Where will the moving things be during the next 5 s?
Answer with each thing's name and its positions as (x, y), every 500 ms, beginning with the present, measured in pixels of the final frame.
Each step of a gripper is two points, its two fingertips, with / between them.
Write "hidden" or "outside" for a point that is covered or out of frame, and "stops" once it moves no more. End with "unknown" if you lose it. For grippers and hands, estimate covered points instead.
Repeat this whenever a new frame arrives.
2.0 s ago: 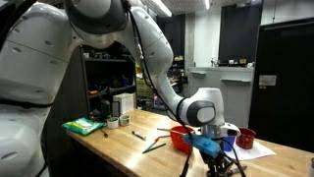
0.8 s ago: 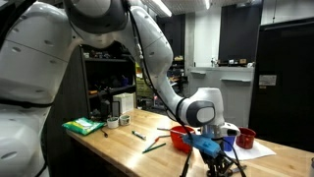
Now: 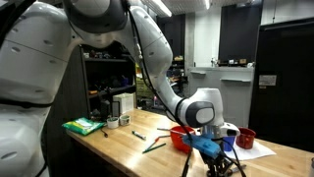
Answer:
gripper: outside outside/(212, 175) outside/(213, 175) outside/(213, 175) outside/(213, 175) outside/(212, 173) (222, 171)/(214, 166) (223, 163)/(216, 160) (223, 156)/(218, 153) (228, 151)/(216, 146) (228, 151)/(216, 146)

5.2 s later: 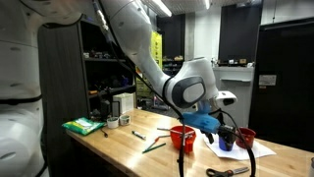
gripper: (228, 151)/(214, 145) (223, 137)/(204, 132) (218, 126)/(199, 124) (229, 127)/(208, 127) (231, 129)/(210, 129) (229, 129)/(209, 129) (226, 128)/(207, 128) (226, 127)/(207, 127) (225, 127)/(207, 127) (226, 129)/(208, 129) (226, 131)/(208, 130)

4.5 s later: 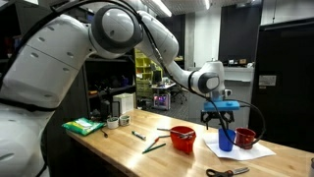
blue plastic cup: (227, 139) (227, 139) (227, 139) (227, 139) (226, 139) (225, 139) (221, 139) (216, 138) (213, 139) (212, 140) (215, 144)
gripper: (226, 129)/(208, 129) (226, 131)/(208, 131) (227, 134)/(209, 134) (227, 137)/(209, 136) (223, 139)/(213, 138) (219, 138)/(218, 138) (215, 136)/(214, 136) (210, 136)/(209, 135) (206, 133)/(205, 133) (205, 135)/(204, 134) (208, 139)/(207, 138)

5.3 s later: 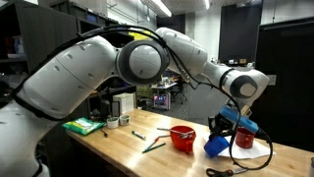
blue plastic cup: (216, 146) (217, 146) (218, 147) (215, 146) (213, 144) (211, 141) (211, 142) (213, 144) (213, 145) (213, 145) (212, 143)
gripper: (210, 140)/(209, 139) (214, 143)/(206, 138) (220, 142)/(204, 133) (223, 139)/(206, 131) (229, 137)/(211, 131) (234, 134)/(216, 133) (231, 129)/(216, 131) (226, 125)/(215, 130) (226, 126)/(215, 131) (223, 130)/(215, 135) (221, 133)/(219, 138)

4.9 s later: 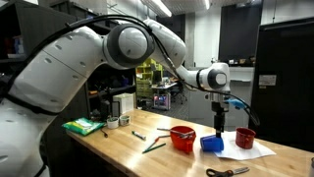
gripper: (221, 133)/(218, 138) (219, 132)/(221, 137) (215, 132)/(219, 137) (211, 131)/(215, 137) (209, 134)/(214, 140) (209, 137)/(213, 143) (208, 139)/(213, 145) (208, 141)/(212, 147) (208, 143)/(212, 148) (208, 143)/(212, 148) (210, 137)/(214, 142)

